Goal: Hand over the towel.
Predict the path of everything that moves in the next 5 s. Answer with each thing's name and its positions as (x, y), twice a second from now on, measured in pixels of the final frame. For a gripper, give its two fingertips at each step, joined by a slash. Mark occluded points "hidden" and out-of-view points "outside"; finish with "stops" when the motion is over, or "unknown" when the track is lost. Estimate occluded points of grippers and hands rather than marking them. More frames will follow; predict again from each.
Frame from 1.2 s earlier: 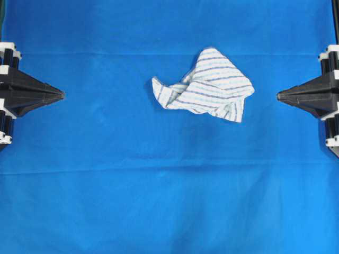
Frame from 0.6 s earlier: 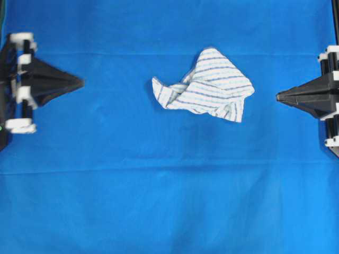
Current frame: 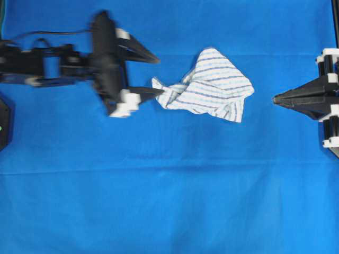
white towel with blue stripes: (208, 88) (210, 88) (212, 87) (195, 94) (160, 103) (144, 104) (142, 105) (136, 105) (130, 106) (142, 106) (175, 104)
robot's left gripper: (162, 54)/(169, 93) (196, 80)/(203, 112) (198, 96)/(200, 105) (186, 84)/(187, 87) (134, 89)/(134, 93) (130, 87)/(129, 92) (130, 88)/(130, 92) (130, 93)/(130, 98) (130, 97)/(130, 102) (129, 81)/(126, 118) (84, 66)/(79, 118)
robot's right gripper: (273, 114)/(271, 102) (267, 117)/(265, 105) (265, 118)/(264, 106) (265, 118)/(264, 107) (264, 118)/(263, 106) (254, 117)/(253, 106) (182, 137)/(180, 93) (124, 136)/(126, 92) (122, 119)/(123, 104) (134, 121)/(135, 106) (189, 118)/(188, 102)

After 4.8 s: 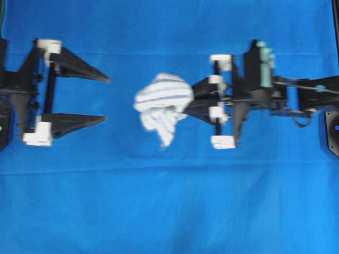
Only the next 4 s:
white towel with blue stripes: (163, 105) (192, 102) (171, 112) (169, 125) (167, 125) (168, 127) stops
robot's left gripper: (102, 70)/(98, 120) (85, 68)/(81, 119) (89, 70)/(84, 121) (92, 73)/(87, 122) (92, 73)/(87, 123) (92, 73)/(87, 123) (92, 73)/(87, 122) (89, 73)/(85, 122) (43, 72)/(38, 120)
robot's right gripper: (167, 119)/(167, 104) (195, 117)/(194, 102) (175, 124)/(176, 111) (173, 141)/(174, 130) (169, 141)/(170, 130) (171, 145)/(174, 108) (204, 131)/(202, 87) (214, 131)/(211, 86) (276, 129)/(272, 84)

